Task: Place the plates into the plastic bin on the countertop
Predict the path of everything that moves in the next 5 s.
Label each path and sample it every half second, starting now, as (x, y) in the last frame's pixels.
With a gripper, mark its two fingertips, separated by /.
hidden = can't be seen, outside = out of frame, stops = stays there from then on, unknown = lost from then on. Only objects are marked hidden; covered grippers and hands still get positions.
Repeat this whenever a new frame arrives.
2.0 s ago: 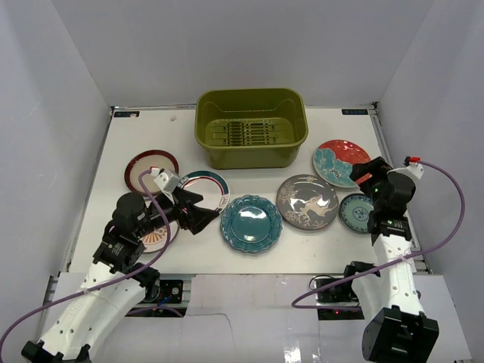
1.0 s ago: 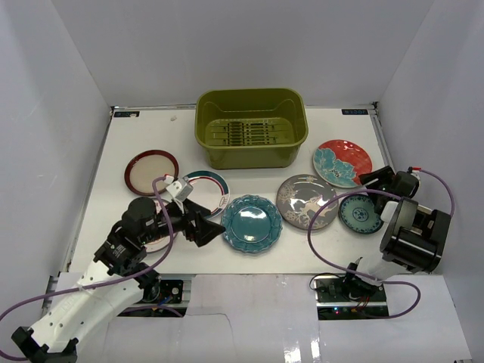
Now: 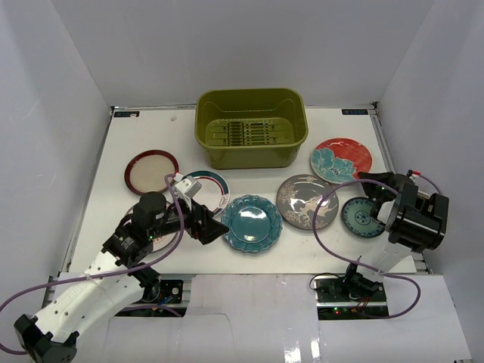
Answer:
red plate with teal flower: (341, 161) (344, 121) (280, 106) (252, 123) (250, 133) (254, 137) (259, 139) stops
teal scalloped plate: (251, 224) (251, 224) (251, 224) (251, 224) (251, 224) (251, 224) (252, 225) (247, 231) (244, 234) (249, 233) (260, 231)
robot's left gripper: (214, 214)/(229, 228) (214, 214)/(229, 227) (211, 229)/(229, 231) (207, 240)/(225, 237) (211, 237)/(228, 233) (219, 230)/(231, 226) (225, 228)/(228, 227) (221, 230)/(222, 230) (219, 231)/(220, 230) (222, 228)/(223, 228) (232, 223)/(233, 222)
robot's right gripper: (361, 173)/(361, 173) (376, 139)/(376, 140) (301, 100)/(302, 100) (271, 116)/(272, 116) (265, 124)/(274, 126) (259, 115)/(278, 117) (269, 153)/(286, 151) (290, 209)/(295, 210) (287, 215)/(299, 218) (277, 224)/(288, 225) (277, 224)/(281, 224)

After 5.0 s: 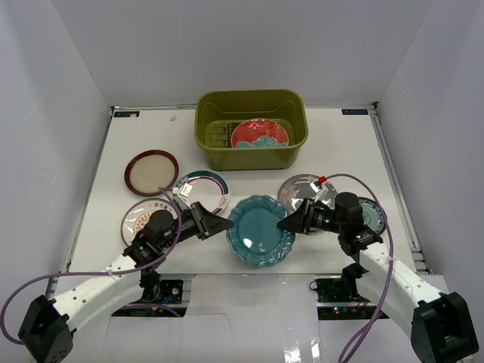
teal scalloped plate: (261, 231) (251, 188) (247, 113) (249, 120) (251, 129) (254, 135) (258, 138) stops
grey reindeer plate: (307, 202) (307, 202) (307, 202) (307, 202) (307, 202) (307, 202) (307, 202) (308, 203) (295, 212) (274, 212) (261, 206)
robot's left gripper: (233, 222)/(233, 222) (217, 189)/(232, 189) (206, 197)/(226, 197) (220, 209)/(239, 209) (237, 219)/(255, 219) (251, 220)/(269, 219) (262, 216)/(280, 213) (278, 204)/(290, 201) (280, 200)/(280, 200) (243, 214)/(243, 214) (237, 208)/(237, 208)
robot's right gripper: (277, 223)/(280, 223) (273, 186)/(274, 186) (268, 108)/(269, 109) (266, 119)/(267, 120) (266, 127)/(269, 128) (260, 131)/(280, 133) (260, 117)/(280, 117) (258, 136)/(277, 136) (271, 173)/(286, 169) (285, 197)/(303, 194) (282, 209)/(291, 207)

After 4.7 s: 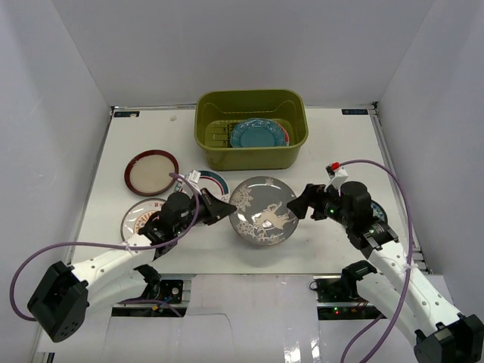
grey reindeer plate: (264, 211) (260, 204) (254, 169) (248, 121) (248, 123) (251, 131) (259, 136) stops
beige plate with dark red rim: (151, 172) (151, 172) (151, 172) (151, 172) (151, 172) (151, 172) (151, 172) (152, 172) (153, 170) (154, 166) (154, 163)
robot's left gripper: (236, 208)/(236, 208) (233, 208)/(236, 207) (193, 172)/(213, 168) (174, 180)/(199, 175) (180, 183)/(204, 177) (171, 181)/(190, 168) (128, 189)/(138, 168) (125, 191)/(134, 175) (131, 183)/(132, 181) (132, 181)/(133, 178) (134, 175)/(134, 175)
robot's right gripper: (287, 204)/(306, 202) (284, 205)/(284, 205) (274, 161)/(274, 161) (267, 107)/(267, 107) (266, 123)/(266, 123) (260, 120)/(278, 124) (260, 114)/(281, 115) (245, 174)/(248, 173) (246, 173)/(250, 171) (242, 174)/(250, 170) (237, 174)/(246, 170)

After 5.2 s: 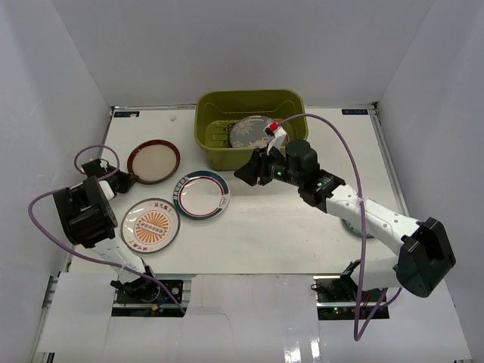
beige plate with dark red rim: (154, 162) (151, 144) (174, 133) (211, 140) (231, 132) (251, 127) (257, 129) (260, 132) stops
robot's left gripper: (136, 177)/(136, 177) (130, 166)/(130, 166) (154, 149)/(154, 149) (188, 151)/(188, 151) (200, 150)/(209, 144) (210, 161)/(225, 162) (207, 162)/(224, 164) (197, 159)/(217, 160) (190, 157)/(211, 156) (181, 169)/(203, 169) (185, 175)/(207, 177)
robot's right gripper: (234, 173)/(243, 169) (220, 169)/(234, 163) (209, 145)/(225, 139) (226, 138)/(244, 135) (243, 121)/(247, 122) (272, 110)/(275, 112) (264, 113)/(277, 119) (263, 110)/(283, 112) (272, 121)/(274, 121) (235, 204)/(247, 205) (224, 196)/(226, 198)

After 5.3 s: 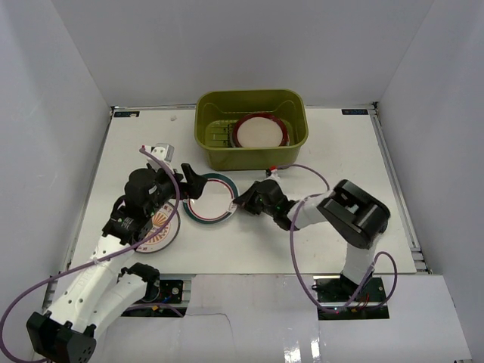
white plate with green and red rim: (210, 198) (230, 136) (248, 110) (253, 128) (261, 132) (261, 132) (261, 132) (261, 132) (261, 132) (261, 132) hidden
white plate with orange sunburst: (150, 225) (150, 225) (150, 225) (150, 225) (150, 225) (150, 225) (157, 215) (194, 163) (253, 116) (256, 126) (259, 132)
robot's left gripper: (183, 175)/(206, 177) (170, 171)/(195, 172) (171, 171)/(195, 172) (171, 171)/(195, 172) (165, 170)/(190, 170) (158, 169)/(184, 167) (158, 169)/(183, 167) (146, 146)/(172, 146) (201, 164)/(220, 167) (247, 200)/(263, 203) (302, 220)/(318, 226)
robot's right gripper: (235, 199)/(235, 199) (260, 139)/(260, 139) (270, 117)/(271, 117) (265, 111)/(282, 116) (203, 184)/(216, 180) (178, 223)/(186, 222) (178, 222)/(178, 222) (225, 145)/(225, 145) (277, 124)/(277, 124) (279, 109)/(297, 114) (318, 121)/(319, 121)

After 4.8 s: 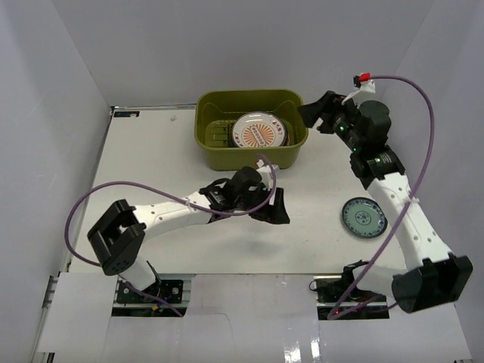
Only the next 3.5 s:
small blue patterned plate: (364, 217) (364, 217) (366, 219) (361, 224) (313, 161) (260, 122) (254, 132) (253, 132)
robot's left gripper: (273, 216)/(289, 220) (319, 227)/(335, 232) (337, 216)/(353, 218) (343, 214)/(343, 214) (294, 161)/(294, 161) (239, 117)/(239, 117) (227, 119)/(246, 112) (209, 109)/(230, 109)
robot's right gripper: (299, 107)/(315, 110) (321, 143)/(326, 142) (318, 167)/(324, 165) (316, 172)/(323, 170) (317, 168)/(326, 165) (308, 164)/(317, 162) (308, 162)/(317, 161) (313, 150)/(332, 148)

